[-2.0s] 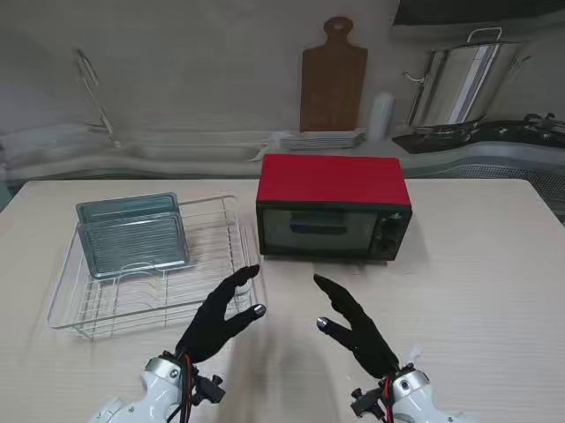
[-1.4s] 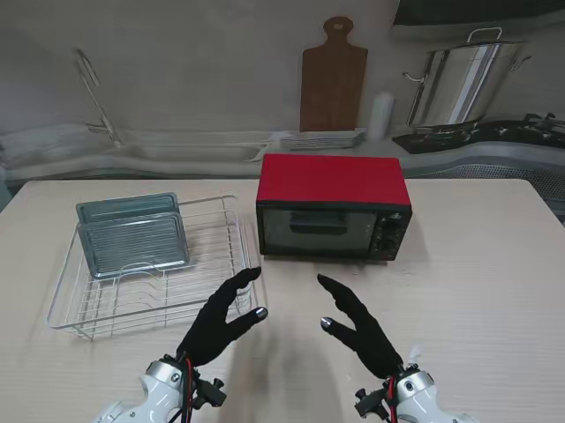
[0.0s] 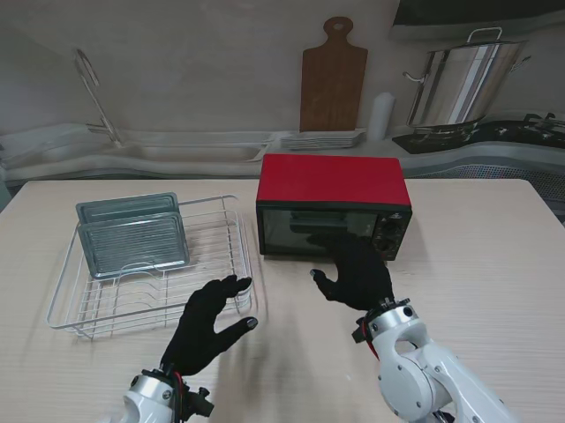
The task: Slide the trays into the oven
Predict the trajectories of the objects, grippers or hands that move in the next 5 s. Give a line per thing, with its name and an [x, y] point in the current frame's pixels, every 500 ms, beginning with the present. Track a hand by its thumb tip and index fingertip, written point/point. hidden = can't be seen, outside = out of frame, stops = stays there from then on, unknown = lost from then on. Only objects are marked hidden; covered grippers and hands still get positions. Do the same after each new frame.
glass oven door: [318, 233] [318, 233] [318, 233] [318, 233] [318, 233] [318, 236] [318, 245] [318, 255] [317, 266] [316, 280] [316, 283]
right hand: [312, 272]/[308, 239] [314, 260]/[312, 227] [314, 256]/[314, 223] [314, 257]/[315, 224] [313, 257]/[317, 222] [314, 261]/[320, 229] [316, 277]/[322, 248] [317, 295]/[323, 267] [318, 314]/[320, 284] [321, 333]/[323, 306] [322, 340]/[323, 313]

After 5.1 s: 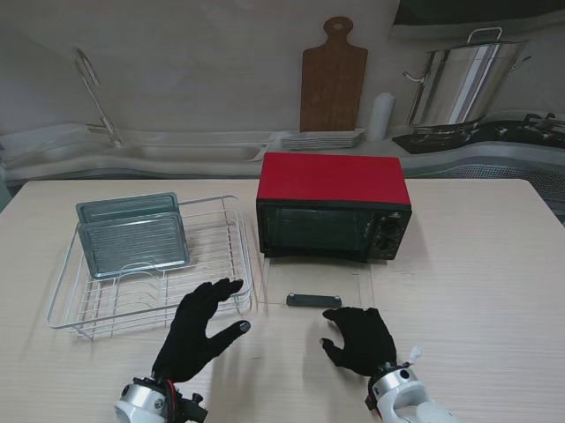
left hand: [249, 325]/[243, 282] [252, 324]/[246, 281] [258, 319]/[252, 277] [249, 303]/[243, 262] [216, 274]/[208, 237] [150, 240]/[144, 208] [113, 224]/[103, 201] [105, 225]/[97, 207] [107, 227]/[99, 212] [109, 234]/[101, 221] [100, 234]/[108, 226]
right hand: [322, 340]/[323, 314] [323, 326]/[322, 292] [313, 313]/[312, 273] [302, 306]/[301, 265] [300, 301]/[299, 261] [304, 299]/[304, 258] [305, 298]/[305, 259] [305, 299]/[304, 261] stops

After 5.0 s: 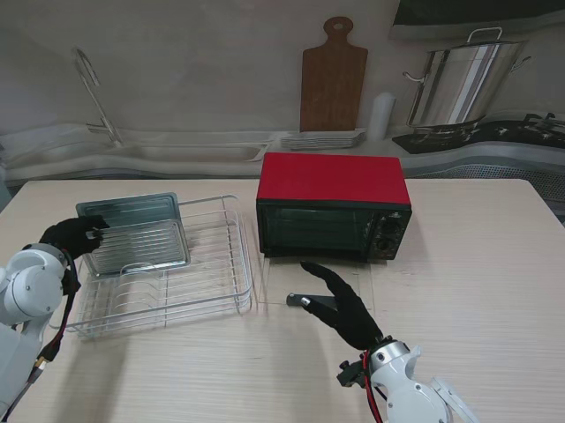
ribbed metal tray: [135, 249] [135, 249] [133, 245] [142, 239] [174, 239] [214, 248] [237, 253] [250, 258] [254, 263] [256, 265] [252, 271]
left hand: [100, 234]/[108, 226] [99, 235]/[109, 228] [94, 234]/[108, 226] [96, 226]/[112, 215] [123, 223]/[142, 213] [162, 226]/[183, 216] [186, 226]/[208, 219] [200, 229]/[223, 224] [205, 231]/[228, 228] [204, 238]/[236, 234] [221, 256]/[238, 227]
right hand: [303, 300]/[301, 263] [303, 300]/[301, 263] [304, 299]/[302, 263] [306, 297]/[305, 260] [306, 297]/[307, 255] [298, 298]/[302, 253] [286, 298]/[288, 257] [282, 290]/[290, 261] [287, 285]/[291, 265] [286, 284]/[293, 268] [288, 284]/[296, 268]

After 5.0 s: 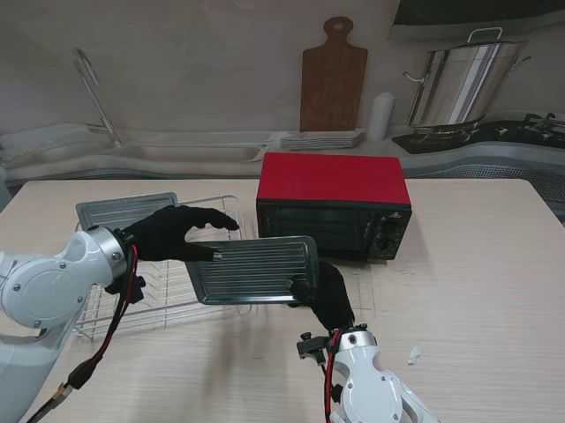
ribbed metal tray: [252, 271] [263, 266] [288, 262] [307, 258] [310, 254] stops
left hand: [221, 256]/[238, 227] [209, 234]/[219, 203] [209, 242]/[210, 204] [228, 260]/[229, 219] [237, 265]/[239, 225] [238, 265]/[241, 226] [244, 271]/[249, 232] [249, 278]/[258, 239] stops
right hand: [288, 284]/[296, 268] [298, 279]/[307, 266] [320, 276]/[329, 265] [336, 270]/[345, 263] [340, 268]/[349, 262] stops

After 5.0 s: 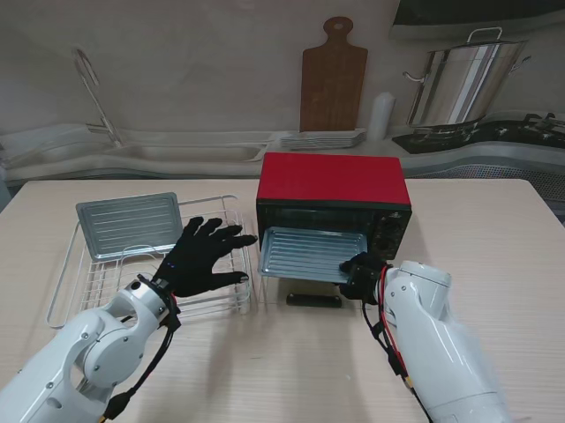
ribbed metal tray: [313, 255] [315, 253] [315, 252] [315, 251] [315, 249] [315, 246] stops
right hand: [340, 266]/[350, 262] [341, 266]/[350, 261] [341, 264]/[350, 260] [341, 262]/[350, 258] [341, 260]/[350, 256] [341, 257]/[350, 254] [342, 256]/[350, 253] [341, 256]/[350, 253] [342, 254]/[351, 252] stops

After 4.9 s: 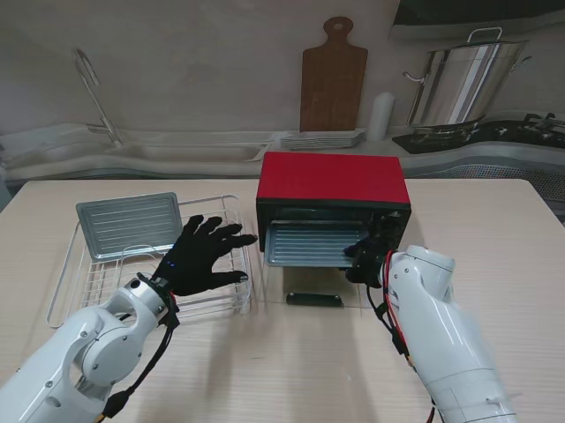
right hand: [344, 251]/[354, 250] [343, 253]/[353, 251] [343, 252]/[352, 251] [343, 252]/[351, 251] [342, 250]/[348, 252] [342, 248]/[344, 253] [343, 243]/[339, 256] [346, 237]/[336, 260] [349, 239]/[340, 262] [348, 247]/[343, 262] [347, 249]/[343, 261]

